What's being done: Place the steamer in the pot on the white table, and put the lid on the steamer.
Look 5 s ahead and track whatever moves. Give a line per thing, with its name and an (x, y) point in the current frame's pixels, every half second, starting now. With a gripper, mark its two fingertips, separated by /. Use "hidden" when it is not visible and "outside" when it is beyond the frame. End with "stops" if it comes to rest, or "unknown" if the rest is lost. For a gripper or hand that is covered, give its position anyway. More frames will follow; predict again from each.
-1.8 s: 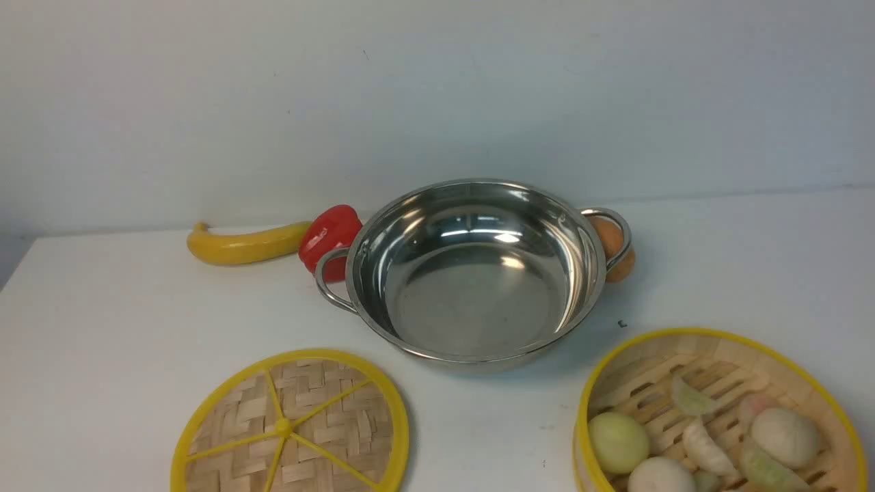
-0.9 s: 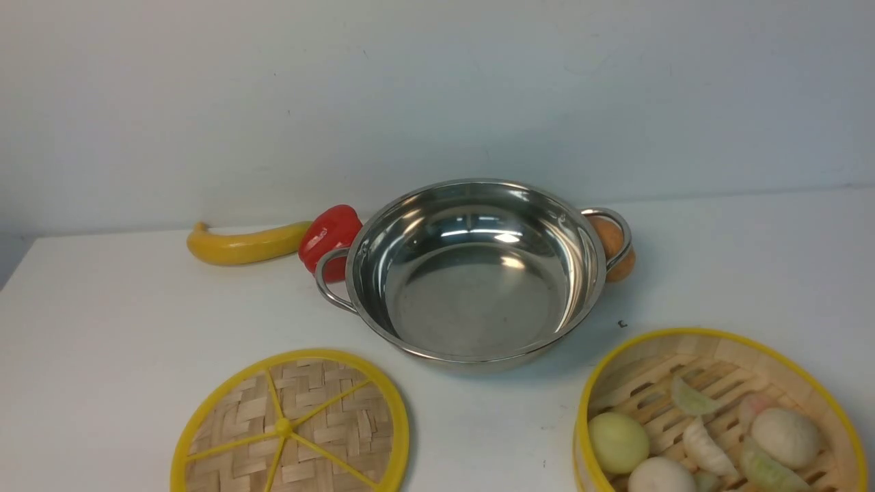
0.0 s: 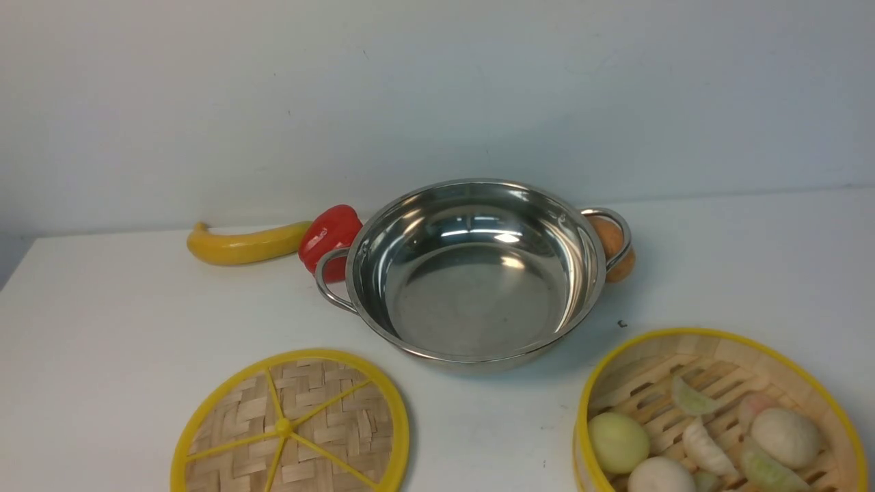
robot's right gripper: outside outside outside (866, 237)/outside outside (849, 245)/(874, 231) (822, 340)/(844, 327) (784, 344)/(817, 327) (761, 374)/(786, 359) (757, 384)/(778, 369) (753, 378)/(774, 362)

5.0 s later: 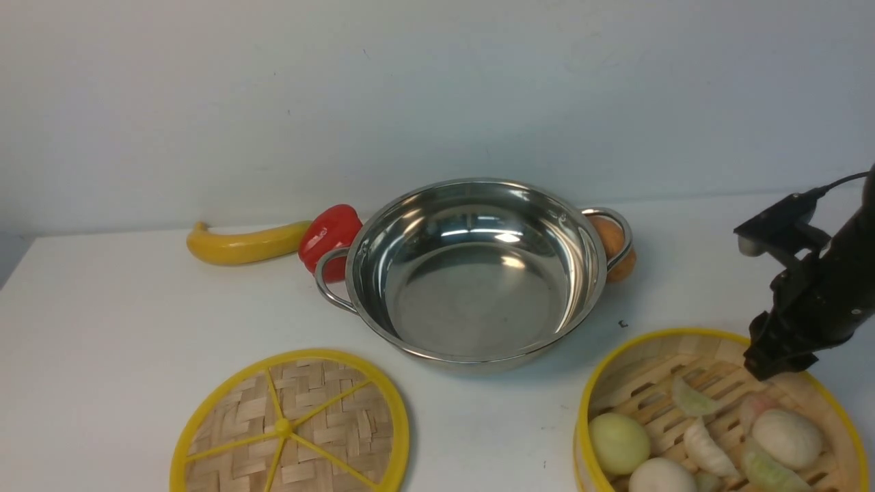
bamboo steamer with buns and dumplings: (720, 441) (720, 441) (720, 435) (714, 419) (686, 368) (608, 269) (527, 230) (483, 240) (480, 258) (479, 268) (476, 273)
robot's right gripper: (753, 378)/(774, 362) (751, 384)/(770, 370) (759, 378)/(763, 375) (770, 363)/(773, 360) (766, 325)/(769, 322) (660, 194)/(664, 191) (573, 127)/(577, 125) (529, 191)/(532, 188) (529, 216)/(532, 214) (522, 222)/(539, 207) (545, 73)/(575, 51)

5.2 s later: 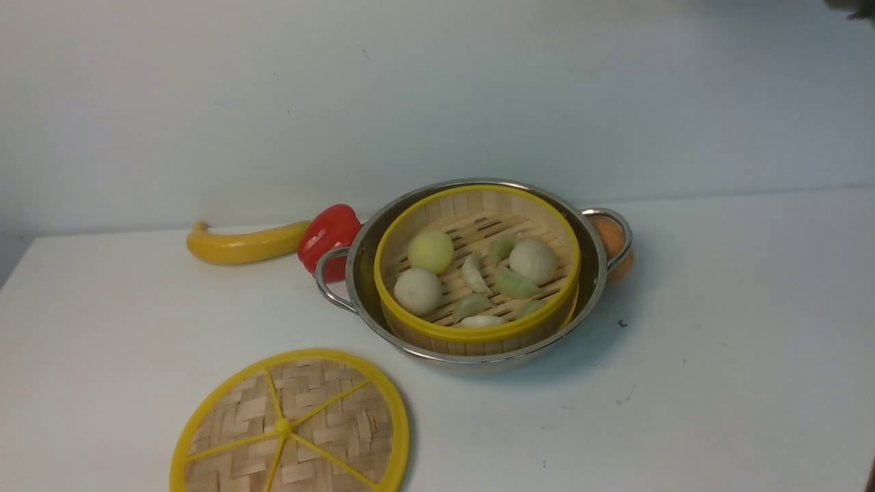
robot's left gripper: outside outside outside outside outside outside outside outside (5, 480)/(36, 470) outside (36, 488)/(76, 490)

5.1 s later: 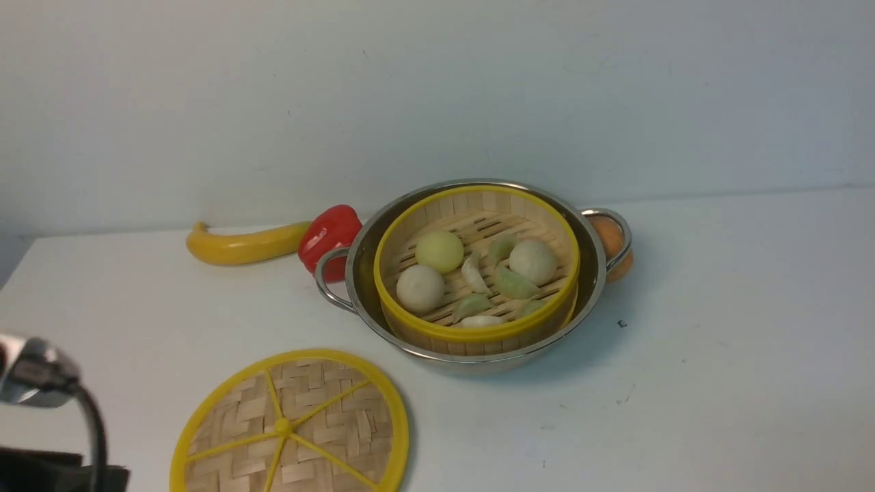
woven lid with yellow rim: (290, 440) (290, 440) (290, 440) (290, 441) (268, 440) (201, 435) (183, 347) (349, 247) (434, 221) (476, 243) (474, 240)
robot's left gripper: (74, 481)/(112, 487) (199, 400)/(238, 412) (271, 402)/(305, 415) (278, 420)/(312, 428) (290, 430)/(301, 433) (218, 434)/(229, 439) (181, 305)/(195, 309) (328, 203)/(340, 206) (430, 183)/(440, 187) (473, 218)/(483, 223) (476, 211)/(485, 215)

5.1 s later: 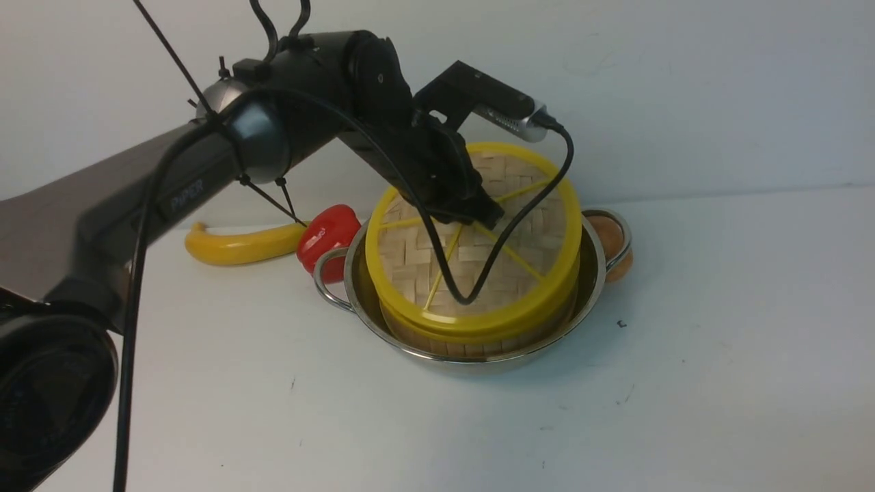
woven lid with yellow rim: (473, 239) (469, 242) (469, 250) (479, 251) (476, 258) (473, 257) (469, 255) stops
robot's left gripper: (473, 210)/(482, 215) (471, 220)/(481, 225) (477, 215)/(487, 220) (486, 221)/(496, 227) (485, 222)/(494, 227) (475, 221)/(485, 226) (476, 220)/(486, 224) (467, 220)/(477, 224) (464, 219)/(475, 223) (454, 215)/(481, 224) (439, 175)/(492, 194)

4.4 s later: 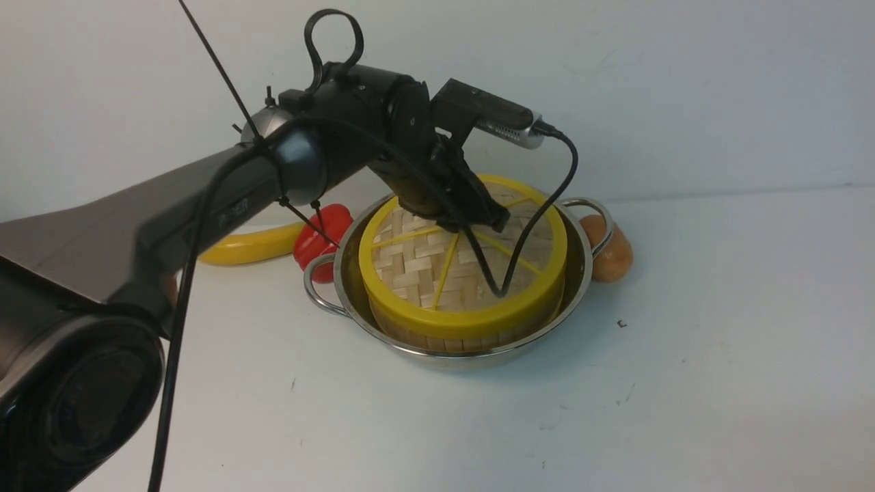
robot's left gripper: (460, 218)/(477, 224) (437, 178)/(495, 198) (457, 188)/(487, 200) (472, 207)/(490, 214) (453, 172)/(475, 181) (427, 129)/(452, 138) outside outside outside/(30, 423) outside outside

